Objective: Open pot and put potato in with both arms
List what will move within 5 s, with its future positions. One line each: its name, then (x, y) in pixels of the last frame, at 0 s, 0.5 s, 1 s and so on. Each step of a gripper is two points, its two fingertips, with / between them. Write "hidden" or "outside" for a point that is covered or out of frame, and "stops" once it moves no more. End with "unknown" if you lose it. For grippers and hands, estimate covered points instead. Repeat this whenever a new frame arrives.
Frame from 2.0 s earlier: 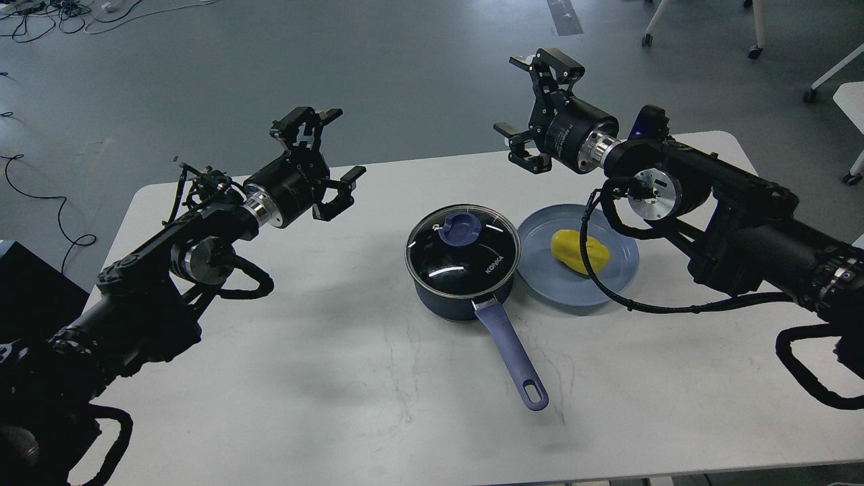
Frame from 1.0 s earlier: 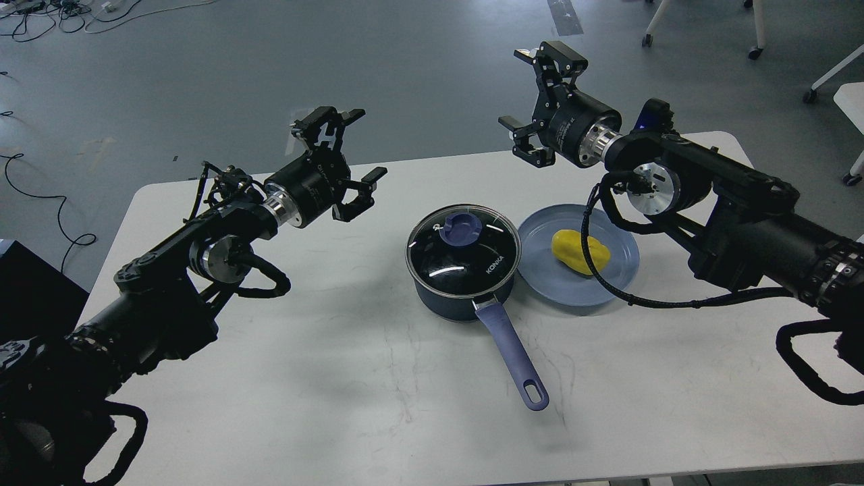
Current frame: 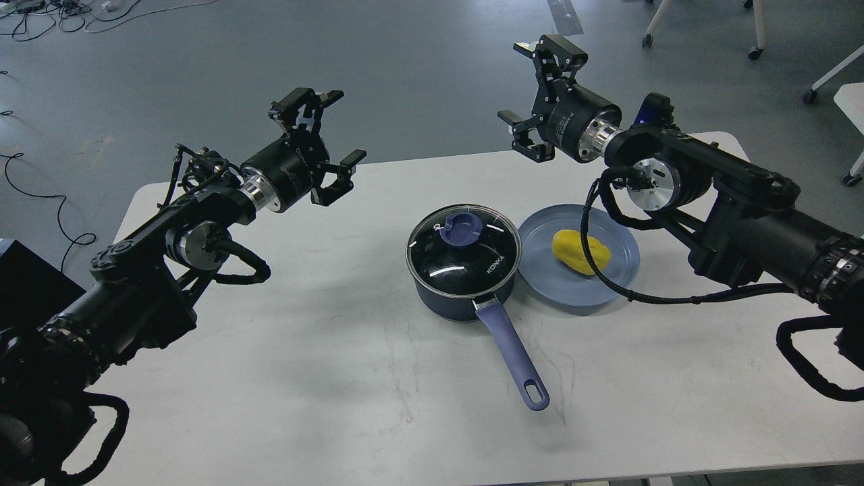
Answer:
glass lid with blue knob: (463, 250) (463, 250) (463, 250) (463, 250) (463, 250) (463, 250) (461, 235) (457, 209) (358, 168) (304, 214) (305, 271)
robot's left gripper: (339, 92)/(363, 146) (363, 32)/(363, 81) (474, 171)/(435, 145) (501, 225)/(467, 184) (498, 252)/(466, 211) (492, 248)/(467, 218) (483, 242)/(463, 219) (478, 212)/(457, 188) (382, 157)/(358, 134) (321, 208)/(297, 190) (322, 258)/(300, 241)
robot's right gripper: (513, 47)/(497, 109) (556, 24)/(533, 87) (650, 24)/(617, 85) (680, 46)/(644, 104) (687, 48)/(651, 106) (688, 53)/(653, 110) (690, 57)/(655, 114) (686, 59)/(651, 116) (683, 52)/(649, 109) (683, 56)/(649, 113) (678, 61)/(646, 118)

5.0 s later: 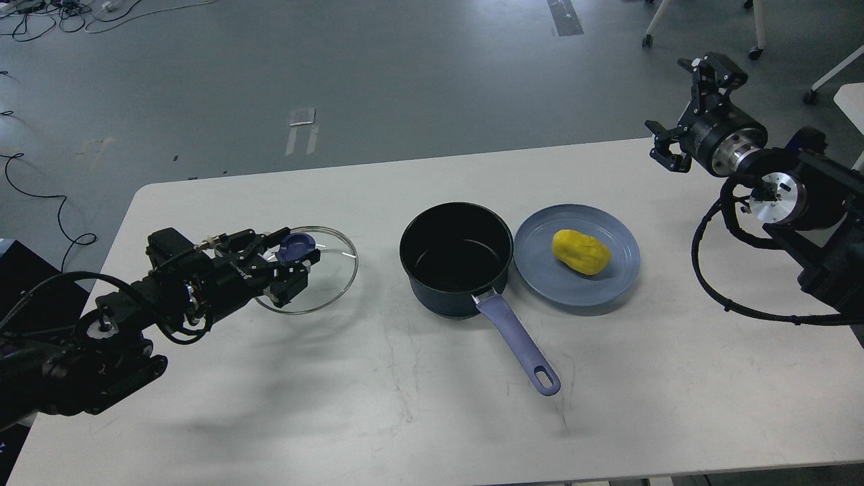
glass lid with blue knob: (305, 269) (309, 291) (311, 299) stops
yellow potato: (581, 251) (581, 251) (581, 251) (581, 251) (581, 251) (581, 251) (581, 251) (579, 252) (569, 252) (465, 213) (473, 238)
robot's left gripper: (322, 256)/(299, 239) (330, 290)/(299, 267) (334, 270)/(297, 250) (290, 11)/(282, 55) (301, 62)/(329, 122) (294, 69)/(325, 127) (295, 79)/(323, 137) (292, 79)/(322, 136) (287, 76)/(317, 133) stops
robot's right gripper: (678, 61)/(646, 118) (679, 65)/(647, 121) (678, 61)/(646, 118) (672, 52)/(642, 111) (609, 36)/(618, 88) (585, 178)/(624, 165) (580, 230)/(610, 200) (560, 257)/(577, 238) (561, 255)/(561, 255) (456, 181)/(456, 180) (446, 246)/(472, 204)

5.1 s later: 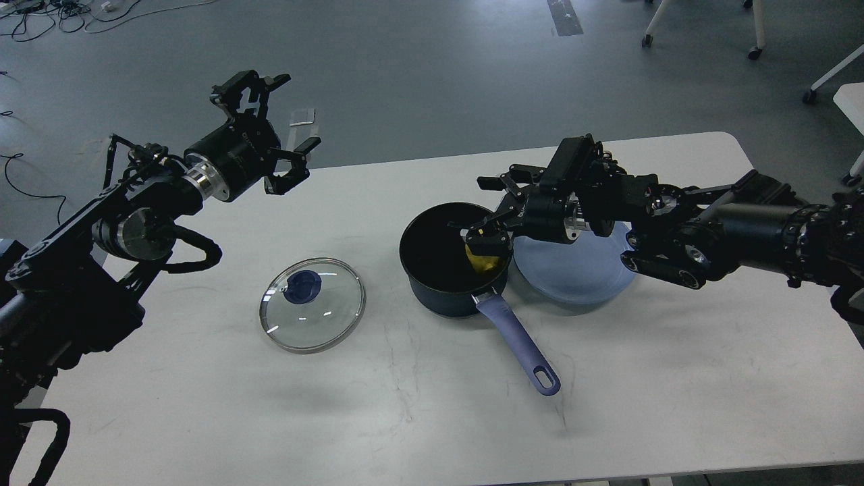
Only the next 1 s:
yellow potato: (482, 248) (450, 254) (436, 263)
robot's right gripper: (452, 232)/(479, 191) outside/(496, 47) (523, 42)/(503, 104)

